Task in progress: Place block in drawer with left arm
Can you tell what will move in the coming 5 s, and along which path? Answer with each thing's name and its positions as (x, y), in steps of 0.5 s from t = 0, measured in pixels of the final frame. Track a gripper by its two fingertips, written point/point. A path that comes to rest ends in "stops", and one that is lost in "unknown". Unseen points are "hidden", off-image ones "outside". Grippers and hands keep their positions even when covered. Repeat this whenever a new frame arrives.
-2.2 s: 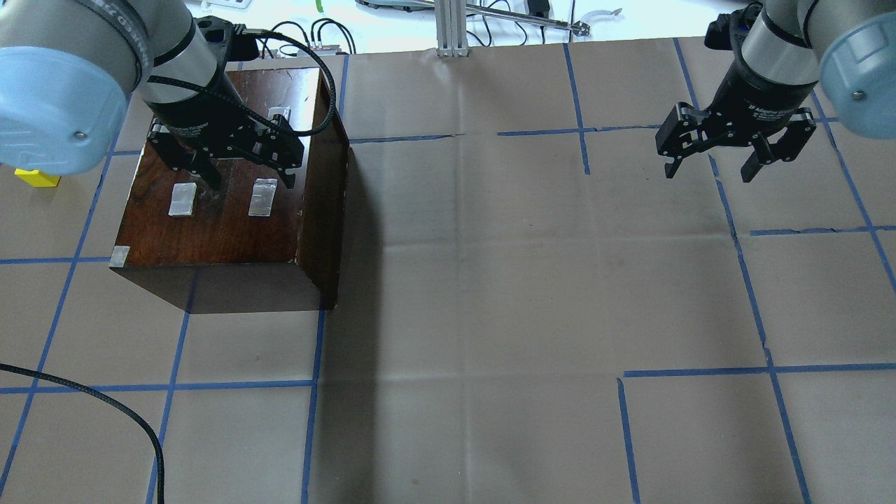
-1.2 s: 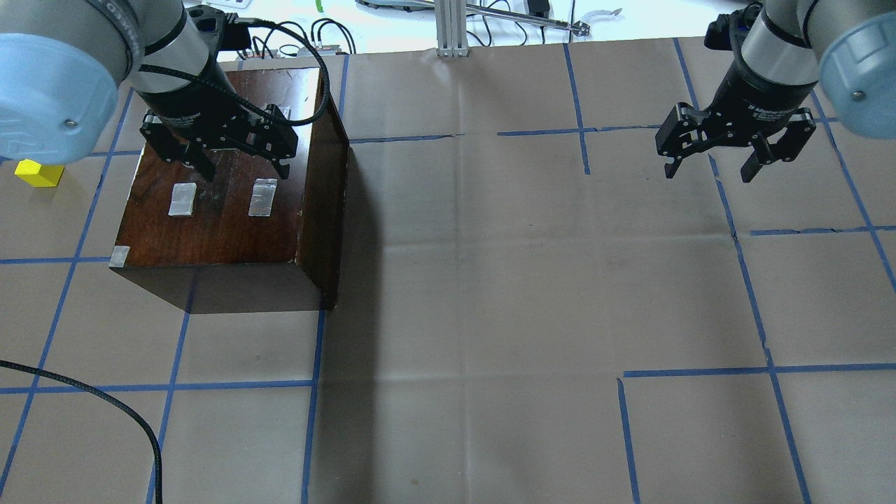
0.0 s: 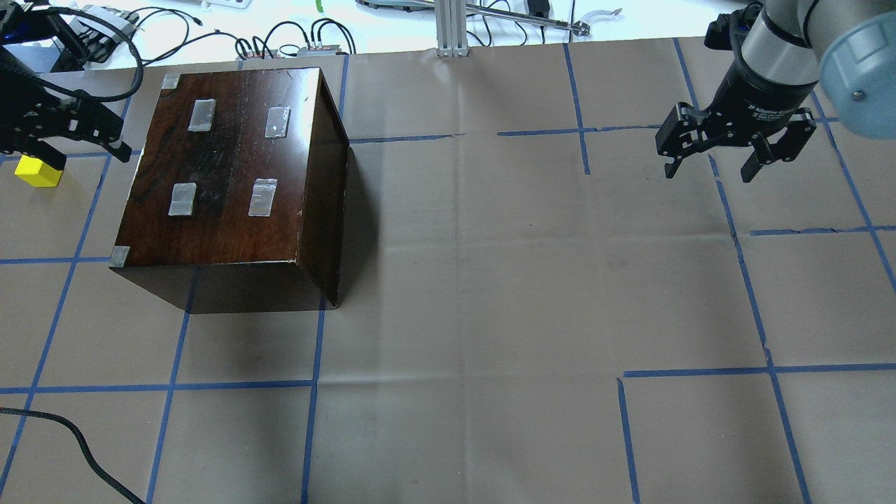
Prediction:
wooden drawer: hidden hidden hidden hidden hidden hidden hidden (194, 188) (172, 189) (157, 191) (142, 192)
robot's left gripper: (67, 165)/(128, 156) (37, 169)/(87, 159) (49, 185)/(90, 172) (78, 198)/(117, 184) (105, 199)/(141, 186) (121, 194)/(156, 182) (117, 189)/(153, 178) (102, 188)/(141, 179) (66, 198)/(107, 189) (51, 200)/(92, 191) (28, 204)/(70, 196)

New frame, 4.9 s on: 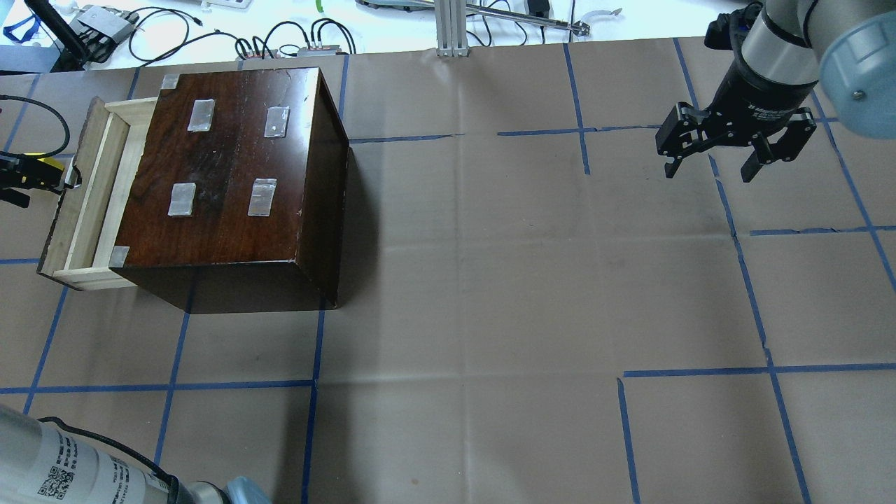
yellow block: (39, 169) (39, 169) (39, 169) (39, 169) (39, 169) (39, 169) (39, 169) (35, 167) hidden hidden (0, 174)
robot's left gripper: (33, 203)/(75, 195) (8, 202)/(53, 195) outside/(17, 170) outside outside outside/(27, 146) (19, 167)/(54, 164) (31, 170)/(53, 168) outside/(11, 148) outside outside

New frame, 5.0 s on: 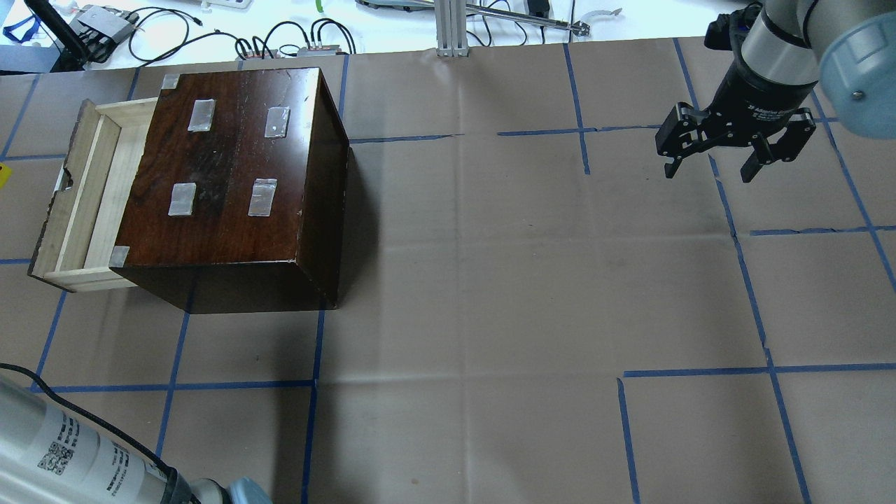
yellow block: (0, 174) (39, 170) (75, 164) (96, 179) (105, 191) (111, 192) (116, 194) stops
robot's left gripper: outside (31, 174)/(62, 170) (67, 162)/(100, 159) (91, 181)/(122, 177) (103, 192)/(133, 189) (98, 189)/(132, 186) (68, 174)/(123, 169) (61, 169)/(121, 159) (118, 162)/(183, 145) (185, 171)/(253, 152) (208, 185)/(278, 168)

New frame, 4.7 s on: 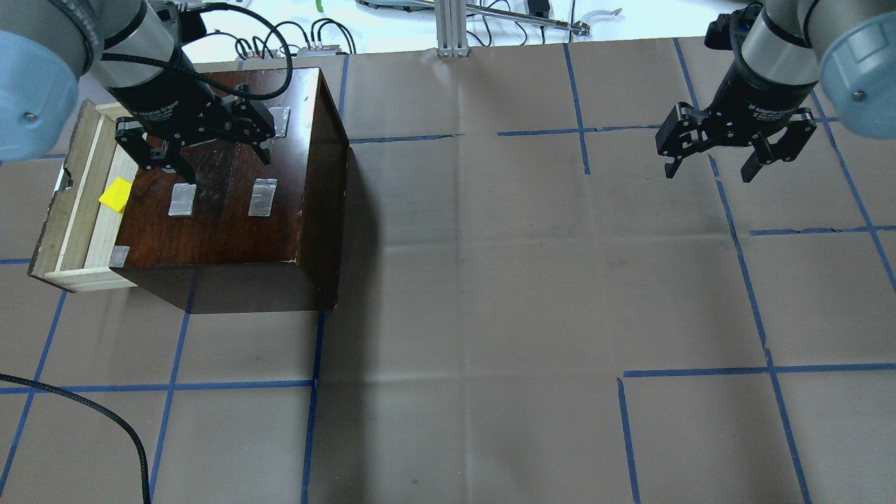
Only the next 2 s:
robot's left gripper: (199, 178)/(268, 159) (210, 186)/(281, 172) (211, 185)/(282, 176) (216, 186)/(287, 180) (218, 185)/(289, 180)

